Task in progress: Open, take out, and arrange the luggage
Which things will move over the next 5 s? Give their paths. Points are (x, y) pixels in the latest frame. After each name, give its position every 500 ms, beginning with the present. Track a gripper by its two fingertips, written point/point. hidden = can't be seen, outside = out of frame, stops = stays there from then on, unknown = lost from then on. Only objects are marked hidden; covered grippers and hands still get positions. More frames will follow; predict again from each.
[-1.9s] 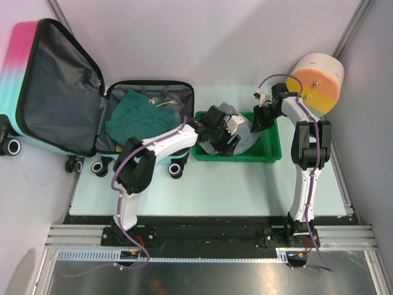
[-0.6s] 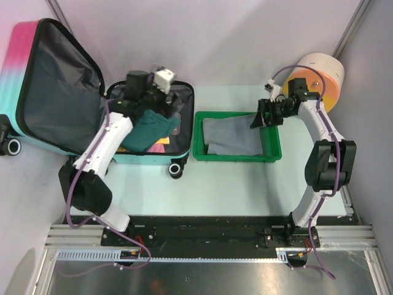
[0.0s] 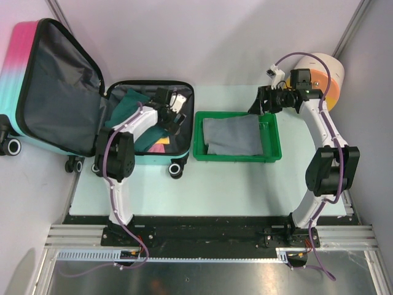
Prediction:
dark teal garment: (139, 121) (136, 120) (138, 121) (140, 119) (145, 117) (168, 101) (214, 115) (240, 135) stops
robot's left gripper: (158, 122)/(173, 132) (159, 122)/(162, 124) (148, 112)/(150, 113) (147, 112)/(161, 117) (158, 114)/(158, 114) (180, 90)/(181, 91) (238, 106)/(239, 107) (251, 150)/(254, 162) (236, 111)/(244, 130) (148, 114)/(164, 121) (145, 135)/(155, 142)
robot's right gripper: (249, 112)/(261, 109) (251, 111)/(263, 109) (251, 111)/(262, 109) (251, 111)/(262, 110) (250, 111)/(261, 110) (252, 111)/(262, 112) (276, 117)/(286, 122) (285, 122)/(295, 128) (260, 123)/(269, 125) (244, 140)/(254, 139) (248, 131)/(258, 130)

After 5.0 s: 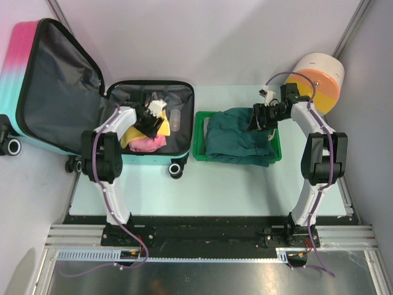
yellow towel: (144, 126) (142, 121) (140, 115) (140, 113) (140, 112) (140, 112) (149, 114) (172, 118) (188, 122) (190, 127) (192, 129)
pink cloth: (147, 134) (148, 131) (148, 127) stops
robot's left gripper: (146, 132)/(155, 138) (152, 114)/(165, 119) (162, 108)/(170, 116) (167, 114)/(171, 122) (163, 113)/(168, 123) (160, 109)/(165, 116) (164, 111)/(165, 112) (165, 88)/(165, 88) (217, 116)/(217, 116) (219, 123)/(219, 123) (217, 123)/(217, 123)
robot's right gripper: (248, 130)/(258, 130) (250, 129)/(260, 129) (250, 129)/(260, 128) (255, 127)/(265, 127) (256, 127)/(266, 127) (255, 126)/(264, 126) (254, 126)/(264, 126) (244, 113)/(254, 107) (230, 124)/(237, 111) (216, 123)/(220, 112) (213, 128)/(215, 118)

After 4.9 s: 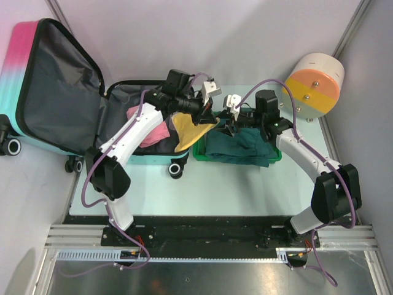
yellow towel: (192, 128) (191, 129) (196, 126) (199, 124) (226, 102) (242, 96) (238, 116) (238, 128) stops
robot's left gripper: (217, 122)/(217, 122) (214, 120)/(214, 122) (182, 136)/(189, 149) (183, 142)/(183, 142) (202, 78)/(202, 78) (215, 74)/(215, 74) (210, 134)/(210, 134) (207, 143)/(210, 151) (152, 117)/(164, 129) (147, 127)/(155, 140) (153, 133)/(153, 133)
robot's right gripper: (213, 128)/(215, 117) (213, 123)/(213, 123) (217, 111)/(217, 111) (220, 109)/(220, 109) (259, 80)/(259, 80) (269, 74)/(269, 74) (262, 117)/(262, 117) (268, 149)/(271, 135) (262, 143)/(268, 124) (257, 140)/(263, 122) (258, 140)/(265, 121)

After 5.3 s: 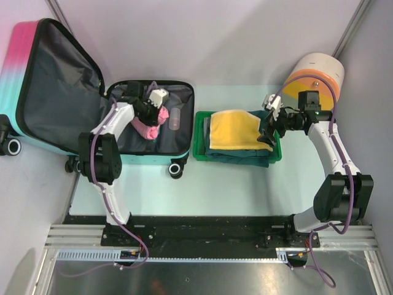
grey cloth: (233, 135) (233, 135) (233, 135) (233, 135) (233, 135) (233, 135) (233, 135) (233, 134) (235, 125) (232, 108) (231, 105)
dark teal garment: (239, 138) (239, 138) (239, 138) (239, 138) (239, 138) (239, 138) (241, 138) (242, 136) (243, 127) (238, 108) (237, 104)
yellow towel: (238, 130) (238, 130) (238, 130) (238, 130) (239, 131) (239, 132) (241, 132) (241, 130) (241, 118) (236, 101) (235, 99)
pink cloth: (149, 122) (166, 111) (197, 115) (231, 122) (239, 130) (240, 129) (240, 127) (238, 124) (237, 112) (233, 97) (234, 95)
green plastic tray: (237, 136) (237, 136) (237, 136) (237, 136) (237, 136) (237, 136) (237, 136) (237, 135) (238, 126) (233, 108) (233, 105)
robot's left gripper: (157, 124)/(157, 124) (164, 111)/(164, 111) (194, 115)/(194, 115) (244, 118)/(244, 118) (244, 130)/(260, 130) (185, 90)/(199, 93) (170, 110)/(184, 116) (168, 109)/(182, 116) (160, 112)/(174, 116) (156, 106)/(170, 109) (154, 98)/(168, 102)
robot's right gripper: (258, 138)/(265, 121) (260, 135)/(269, 119) (269, 130)/(281, 118) (277, 131)/(290, 120) (282, 129)/(297, 120) (240, 143)/(249, 127) (240, 157)/(246, 141) (236, 164)/(241, 147) (231, 146)/(235, 136) (230, 127)/(230, 118) (233, 127)/(236, 109)

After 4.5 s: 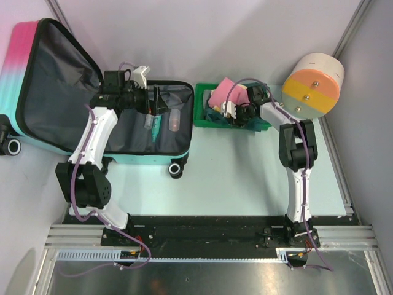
round cream and orange drawer organizer: (313, 86) (313, 86) (313, 86) (313, 86) (313, 86) (313, 86) (311, 86) (307, 87) (306, 87) stops
robot's left gripper: (155, 106)/(170, 109) (153, 97)/(168, 101) (150, 79)/(166, 84) (151, 80)/(167, 85) (151, 82)/(167, 87) (153, 84)/(168, 89) (153, 88)/(168, 92) stops
robot's right gripper: (230, 126)/(230, 117) (234, 126)/(237, 108) (273, 82)/(291, 72) (321, 68)/(340, 67) (308, 87)/(322, 89) (329, 53)/(346, 56) (319, 65)/(334, 70) (296, 74)/(308, 76) (300, 78)/(312, 80) (297, 82)/(312, 82) (296, 81)/(299, 81)

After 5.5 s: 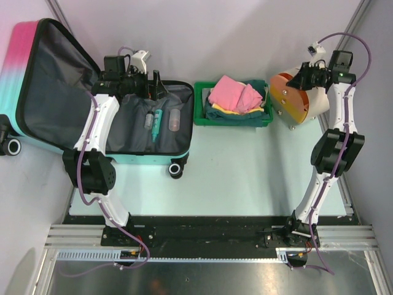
round cream and orange drawer organizer: (300, 96) (305, 98) (305, 101) (308, 104) (310, 108) stops
robot's left gripper: (153, 89)/(168, 94) (154, 90)/(169, 94) (155, 91)/(170, 94) (156, 91)/(170, 94) (156, 91)/(170, 94) (156, 91)/(170, 94) (156, 93)/(171, 97) (143, 107)/(156, 108) (160, 118)/(172, 119) (159, 120)/(168, 119) (146, 119)/(154, 119)
robot's right gripper: (288, 84)/(288, 84) (295, 94)/(295, 94) (295, 107)/(295, 107) (302, 107)/(302, 107) (299, 109)/(299, 109) (298, 108)/(307, 104) (279, 101)/(291, 89) (230, 112)/(242, 101) (216, 111)/(230, 104) stops

